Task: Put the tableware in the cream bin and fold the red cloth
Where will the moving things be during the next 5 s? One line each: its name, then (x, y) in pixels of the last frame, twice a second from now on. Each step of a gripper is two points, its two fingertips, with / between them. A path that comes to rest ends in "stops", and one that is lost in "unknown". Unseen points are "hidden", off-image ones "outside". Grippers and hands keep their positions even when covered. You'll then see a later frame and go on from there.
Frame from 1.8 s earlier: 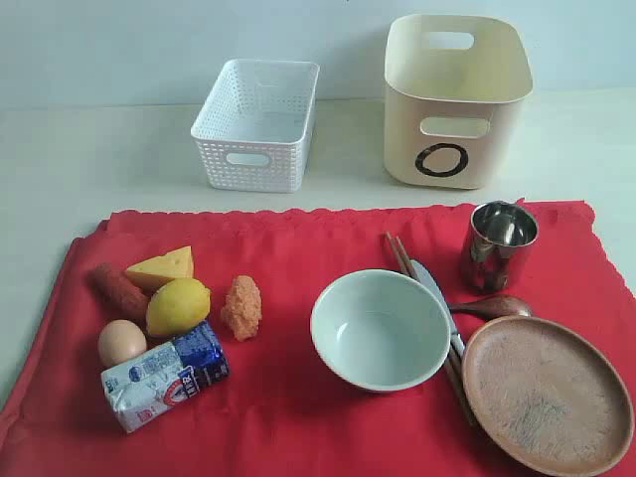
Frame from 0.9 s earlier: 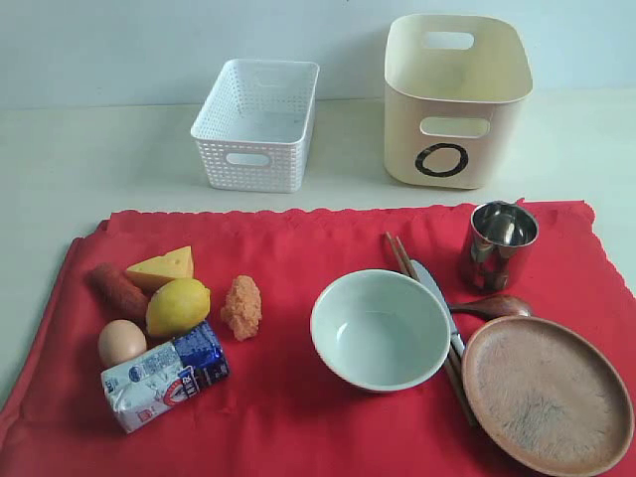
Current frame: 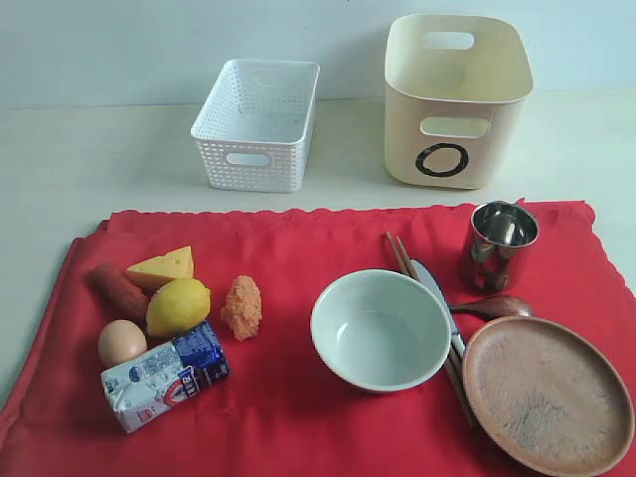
blue and white milk carton: (165, 377) (165, 377) (165, 377) (165, 377) (165, 377) (165, 377) (167, 380) (169, 384) (165, 377) (144, 234) (131, 139)
robot's right gripper: outside (532, 254)/(533, 254) (366, 281)/(366, 281) (238, 346)/(248, 334) (156, 387)/(198, 329) (129, 420)/(142, 327) (153, 436)/(151, 351) (157, 421)/(156, 368) (156, 422)/(155, 368) (112, 271)/(135, 217) (107, 143)/(141, 100)

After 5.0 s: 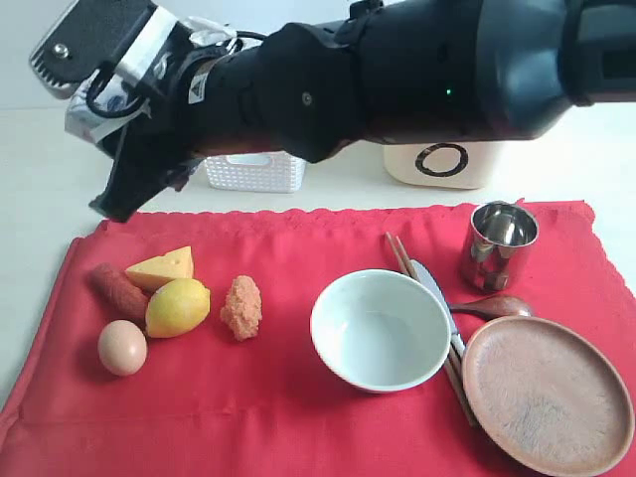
blue and white milk carton: (131, 139) (260, 70) (262, 73) (264, 76) (268, 137) (260, 145) (264, 144) (265, 143) (265, 143) hidden (265, 143)
robot's right gripper: (107, 143)/(141, 100) (236, 58)/(278, 45) (239, 59)/(278, 48) (240, 66)/(278, 56) (241, 72)/(293, 58) (227, 88)/(283, 71) (180, 63)/(238, 27) (213, 151)/(259, 105) (215, 204)/(259, 162) (203, 287)/(243, 241) (214, 317)/(254, 274)

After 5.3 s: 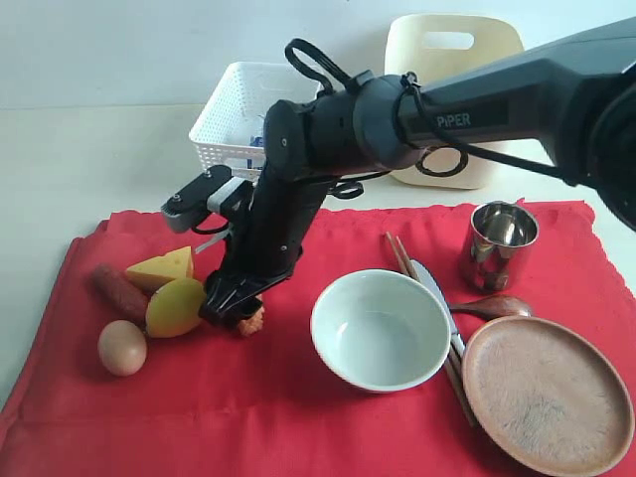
orange fried chicken piece: (244, 307) (245, 307) (240, 270) (230, 182) hidden hidden (257, 166) (257, 166) (257, 166) (257, 166) hidden
robot's right gripper: (224, 322)/(256, 286) (225, 320)/(256, 287) (213, 281)/(246, 247) (202, 178)/(240, 146) (234, 103)/(275, 85) (254, 107)/(294, 95) (259, 111)/(292, 101) (254, 120)/(296, 108) (248, 77)/(294, 60) (261, 120)/(303, 93) (207, 244)/(234, 197)

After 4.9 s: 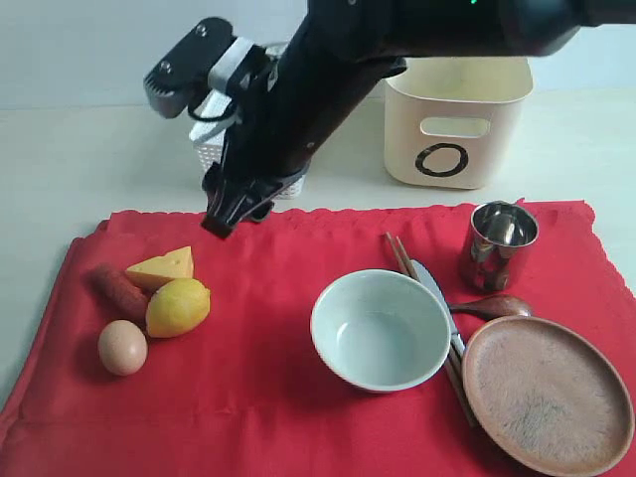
yellow lemon: (178, 307) (178, 307) (178, 307) (178, 307) (178, 310) (177, 311) (160, 235) (197, 101) (266, 78) (272, 89) (274, 93)
robot's right gripper: (215, 219)/(246, 175) (168, 317)/(179, 261) (163, 330)/(171, 274) (167, 335)/(173, 280) (182, 341)/(181, 285) (185, 343)/(183, 290) (154, 252)/(165, 195) (174, 123)/(211, 83) (252, 95)/(295, 82) (256, 109)/(298, 97) (256, 109)/(298, 97)

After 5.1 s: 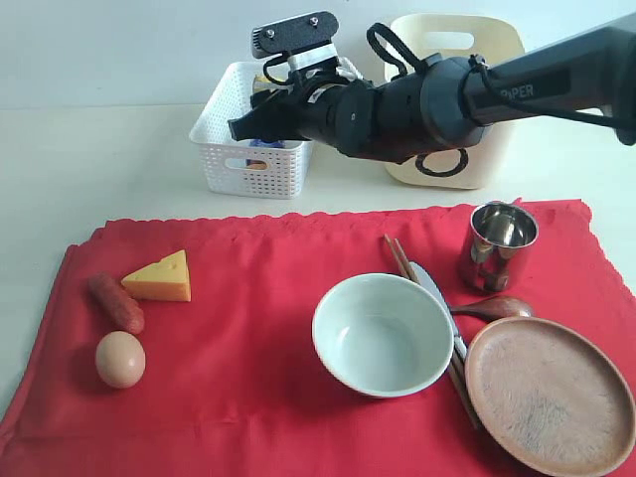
yellow lemon: (274, 93) (280, 138) (280, 138) (280, 138) (280, 138) (280, 138) (280, 138) (280, 138) hidden hidden (280, 138)
yellow cheese wedge: (161, 278) (161, 278) (161, 278) (161, 278) (161, 278) (161, 278) (160, 277) (159, 276) (145, 208) (186, 121) (235, 59)
robot's right gripper: (255, 109)/(299, 97) (249, 107)/(302, 94) (227, 80)/(283, 54) (170, 164)/(217, 116) (162, 282)/(191, 225) (161, 302)/(189, 245) (163, 296)/(186, 250) (163, 296)/(186, 250) (132, 226)/(159, 181) (176, 90)/(218, 60) (223, 64)/(267, 45)

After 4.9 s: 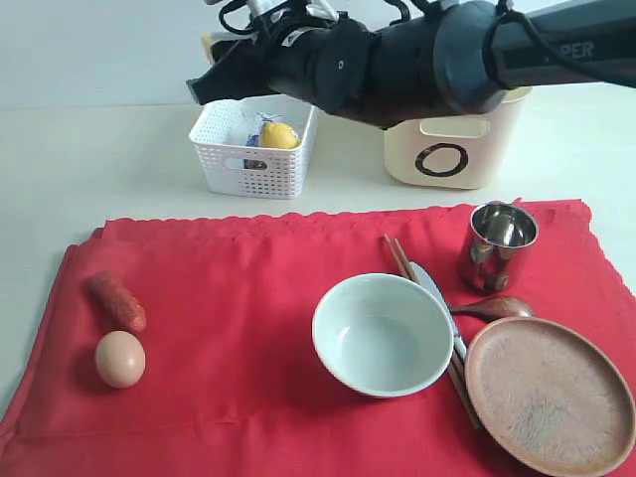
yellow cheese wedge: (231, 52) (254, 88) (260, 100) hidden (235, 139) stops
robot's right gripper: (218, 57)/(263, 38) (238, 103)/(279, 85) (244, 112)/(284, 96) (242, 102)/(294, 83) (219, 74)/(276, 57) (160, 109)/(219, 81) (79, 302)/(130, 248) (71, 332)/(119, 275) (71, 324)/(106, 282) (82, 301)/(92, 290) (68, 318)/(99, 277)

